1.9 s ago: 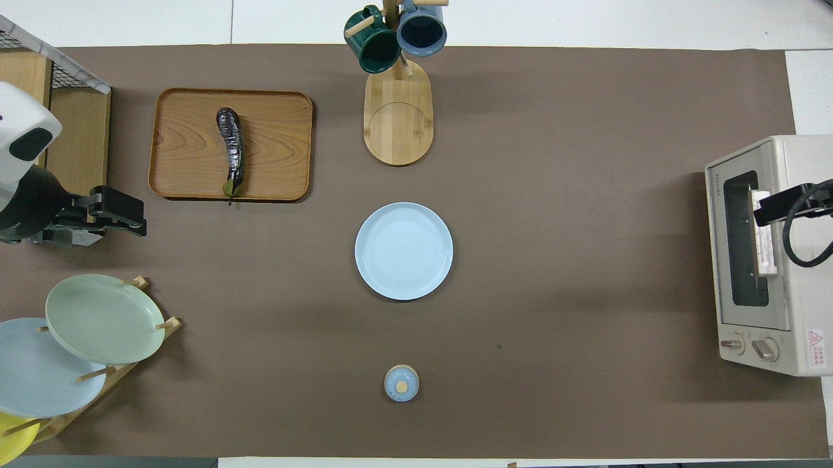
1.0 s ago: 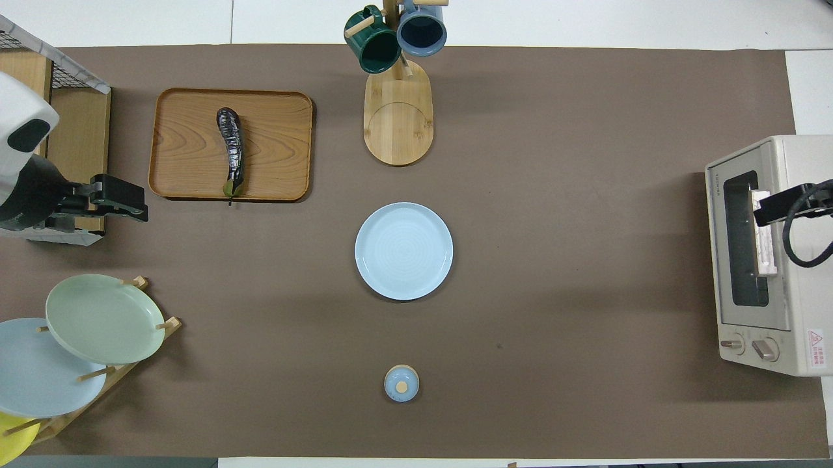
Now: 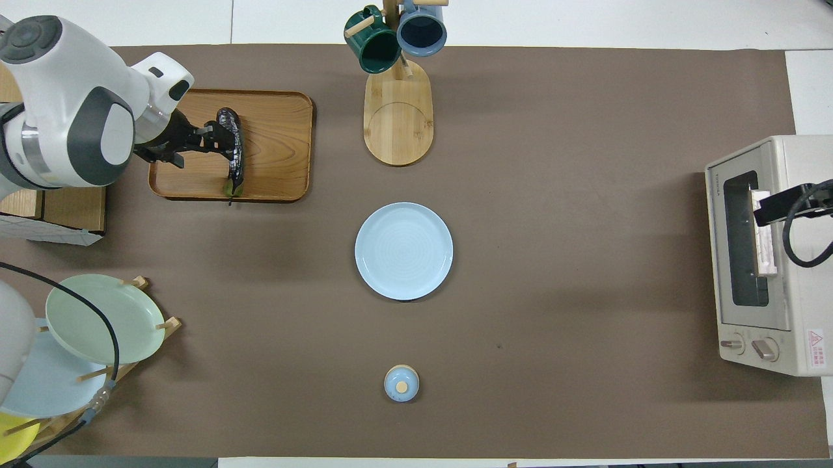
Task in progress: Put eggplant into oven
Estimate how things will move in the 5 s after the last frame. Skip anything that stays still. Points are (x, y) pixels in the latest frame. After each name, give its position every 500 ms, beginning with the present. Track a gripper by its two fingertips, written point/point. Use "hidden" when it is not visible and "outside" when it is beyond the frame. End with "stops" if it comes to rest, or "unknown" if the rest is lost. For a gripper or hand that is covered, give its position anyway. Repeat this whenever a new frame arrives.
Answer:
dark purple eggplant: (233, 152) (233, 152) (233, 152) (233, 152) (234, 148) (262, 165) (341, 225) (391, 252) (400, 253) stops
oven door with glass window: (747, 237) (747, 237) (747, 237) (747, 237) (747, 237) (747, 237) (734, 237) (709, 239) (685, 242) (676, 244) (674, 244)
robot's left gripper: (231, 151)/(185, 158) (245, 145)/(202, 149) (257, 153)/(218, 156) (242, 154)/(230, 155) (242, 148)/(228, 151) (302, 183)/(287, 187) (375, 240)/(361, 242) (404, 254)/(390, 256) (411, 257)/(398, 258) (411, 239)/(370, 245) (278, 170)/(225, 182)
robot's right gripper: (830, 209)/(762, 217) (830, 209)/(762, 217) (830, 211)/(761, 220) (790, 212)/(759, 216) (768, 230)/(767, 230) (765, 236)/(764, 237) (738, 234)/(737, 234) (686, 233)/(686, 233) (634, 231)/(633, 231) (616, 222)/(616, 222) (516, 211)/(511, 211)

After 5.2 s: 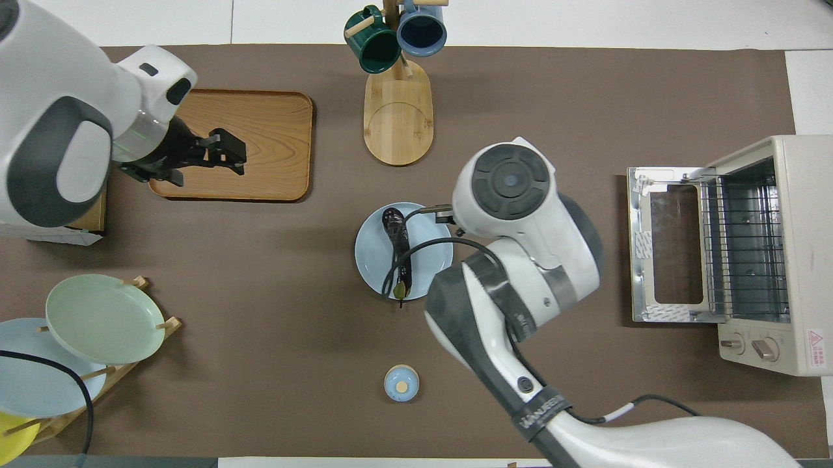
dark purple eggplant: (400, 252) hidden hidden (400, 252) (403, 252) (443, 239) (535, 206) (608, 200) hidden hidden hidden
light blue plate: (404, 251) (404, 251) (404, 251) (404, 251) (406, 251) (445, 243) (540, 211) (614, 205) hidden (735, 235) (750, 238)
robot's left gripper: (236, 165)/(181, 176) (159, 187)/(96, 195) (161, 211)/(96, 218) (146, 209)/(78, 215) (149, 209)/(81, 214) stops
robot's right gripper: (474, 216)/(469, 217) (387, 235)/(373, 235) (373, 245)/(355, 246) (369, 263)/(352, 266) (368, 266)/(362, 267) (396, 253)/(395, 253) (497, 211)/(495, 211) (623, 234)/(621, 234) (671, 243)/(670, 243) (691, 251)/(690, 251) (707, 250)/(704, 251)

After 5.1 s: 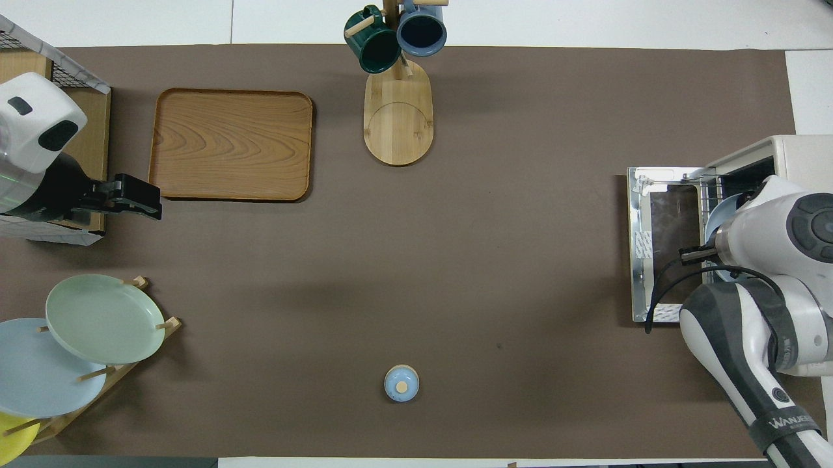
light blue plate: (752, 238) (735, 242) hidden (746, 246) (746, 246) (754, 246) (769, 246) (784, 246) stops
oven door with glass window: (674, 244) (674, 244) (674, 244) (674, 244) (674, 244) (691, 243) (720, 240) (747, 237) stops
robot's right gripper: (706, 250)/(704, 251) (705, 249)/(691, 252) (649, 236)/(646, 237) (621, 240)/(620, 240) (621, 247)/(621, 247) (631, 246)/(631, 246) (720, 240)/(719, 240) (772, 245)/(764, 246) (793, 231)/(745, 239) (807, 229)/(741, 239) (820, 210)/(751, 219)

